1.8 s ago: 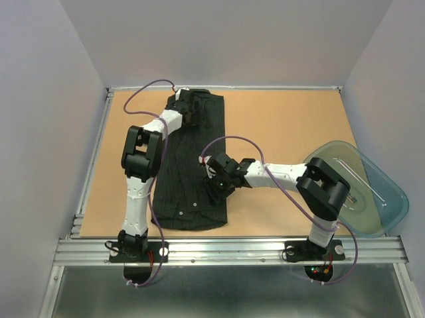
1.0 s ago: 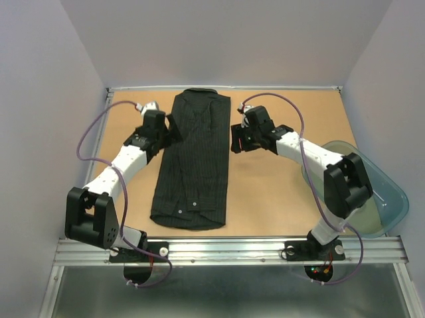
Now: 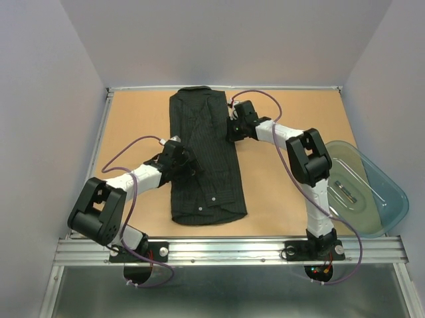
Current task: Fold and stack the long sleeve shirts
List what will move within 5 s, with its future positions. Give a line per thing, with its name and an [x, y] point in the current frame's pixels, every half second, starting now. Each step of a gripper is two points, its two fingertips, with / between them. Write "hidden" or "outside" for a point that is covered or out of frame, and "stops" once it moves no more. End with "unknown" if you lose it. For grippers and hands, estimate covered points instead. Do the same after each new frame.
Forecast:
dark pinstriped long sleeve shirt: [204, 157] [208, 157] [208, 157] [208, 157] [208, 157] [208, 157] [204, 144] [203, 131] [202, 126] stops
robot's left gripper: [187, 178]/[204, 170] [181, 177]/[199, 168] [170, 201]/[188, 192] [179, 213]/[195, 205] [185, 217]/[196, 211] [187, 213]/[187, 213] [183, 185]/[183, 185] [176, 157]/[176, 157] [175, 136]/[175, 136] [175, 127]/[175, 127] [172, 126]/[177, 123]
robot's right gripper: [228, 139]/[229, 139] [237, 135]/[252, 134] [246, 171]/[261, 173] [250, 197]/[260, 200] [243, 201]/[250, 204] [247, 201]/[247, 201] [236, 168]/[236, 168] [233, 140]/[233, 140] [229, 126]/[229, 126] [229, 119]/[229, 119] [225, 117]/[230, 119]

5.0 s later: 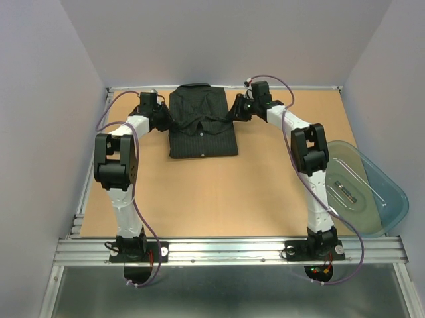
robot's left gripper: [172, 126]/[177, 123] [159, 109]/[174, 99] [185, 134]/[204, 131] [188, 141]/[207, 139] [184, 142]/[203, 140] [185, 137]/[199, 135] [186, 134]/[195, 132] [184, 106]/[193, 104] [176, 108]/[193, 104] [180, 138]/[192, 132] [180, 148]/[189, 140]
robot's right gripper: [225, 117]/[230, 119] [229, 98]/[244, 98] [224, 127]/[232, 124] [215, 138]/[219, 137] [204, 114]/[211, 112] [215, 109]/[232, 105] [234, 133]/[252, 128] [239, 138]/[257, 134] [230, 147]/[247, 147] [212, 134]/[222, 138] [210, 139]/[216, 145]

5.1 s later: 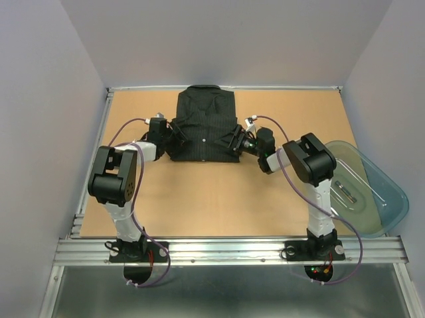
dark pinstriped long sleeve shirt: [205, 125] [206, 153] [205, 154] [205, 154] [205, 153] [205, 152] [210, 151] [213, 151] stops
robot's left gripper: [181, 149]/[191, 141] [183, 181]/[194, 173] [179, 153]/[188, 147] [183, 149]/[192, 144] [175, 130]/[186, 124] [176, 160]/[186, 153] [175, 162]/[186, 154] [188, 171]/[197, 165] [187, 188]/[195, 180] stops
robot's right gripper: [214, 144]/[220, 150] [226, 171]/[235, 178] [212, 133]/[221, 137] [208, 138]/[216, 144] [209, 125]/[217, 129] [185, 135]/[191, 139] [198, 140]/[204, 147] [201, 153]/[206, 159] [205, 170]/[211, 177] [199, 174]/[205, 179] [202, 180]/[208, 186]

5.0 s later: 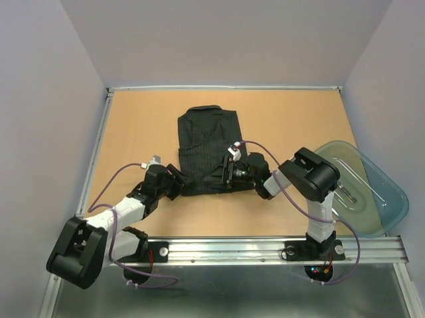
dark pinstriped long sleeve shirt: [213, 151] [213, 151] [213, 151] [213, 151] [213, 151] [212, 152] [212, 152] [212, 152] [215, 155] [223, 176] [223, 176]
robot's left gripper: [184, 187]/[192, 180] [196, 175]/[204, 168] [203, 187]/[210, 180] [201, 186]/[208, 179] [192, 173]/[201, 166] [183, 187]/[191, 178] [175, 185]/[186, 176] [178, 185]/[184, 180] [178, 173]/[183, 170] [170, 141]/[178, 138] [152, 149]/[167, 140]
robot's right gripper: [203, 180]/[208, 186] [214, 170]/[217, 175] [222, 178]/[227, 185] [242, 173]/[245, 181] [243, 171]/[247, 179] [238, 170]/[246, 175] [233, 169]/[249, 165] [233, 173]/[248, 164] [231, 180]/[240, 172] [202, 208]/[213, 197] [210, 180]/[223, 171]

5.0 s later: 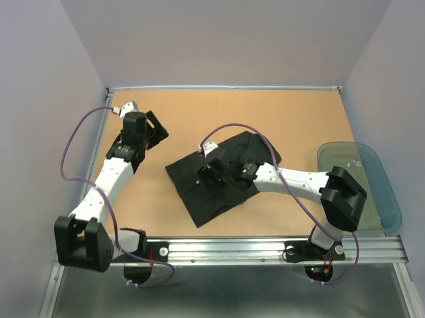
dark pinstriped long sleeve shirt: [223, 176] [223, 176] [224, 167] [225, 158] [226, 157] [226, 157] [226, 157] [225, 158] [225, 160] [224, 161] [214, 164]
robot's left gripper: [150, 141]/[165, 132] [166, 189]/[177, 180] [172, 164]/[183, 156] [168, 173]/[180, 164] [169, 186]/[181, 176] [170, 188]/[182, 178] [179, 186]/[188, 174] [184, 182]/[192, 170] [189, 178]/[196, 167] [191, 178]/[193, 175] [181, 173]/[182, 172]
robot's right gripper: [207, 185]/[222, 173] [222, 177]/[228, 174] [222, 164]/[229, 160] [201, 177]/[208, 168] [201, 206]/[207, 197] [205, 200]/[205, 200] [203, 196]/[203, 196] [202, 196]/[202, 196] [201, 196]/[201, 196] [198, 194]/[199, 193] [208, 169]/[213, 166]

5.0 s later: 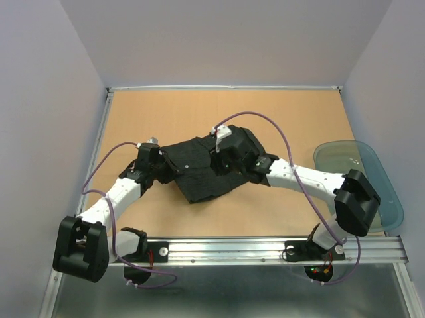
dark pinstriped long sleeve shirt: [213, 164] [210, 167] [204, 169] [197, 174] [198, 173] [206, 174] [213, 175] [221, 179] [223, 181] stops
robot's left gripper: [181, 174]/[182, 173] [175, 173]/[177, 172] [171, 167]/[173, 166] [169, 161]/[170, 160] [171, 157]/[173, 156] [182, 156]/[183, 156] [193, 156]/[194, 156] [212, 161]/[214, 162] [226, 170]/[228, 170] [228, 175]/[230, 175] [229, 175]/[230, 175]
robot's right gripper: [210, 166]/[216, 163] [210, 168]/[212, 167] [192, 173]/[192, 173] [176, 181]/[177, 180] [177, 175]/[181, 174] [209, 161]/[213, 160] [227, 172]/[232, 172] [226, 177]/[230, 178] [226, 176]/[230, 177] [234, 171]/[241, 172] [253, 171]/[260, 173]

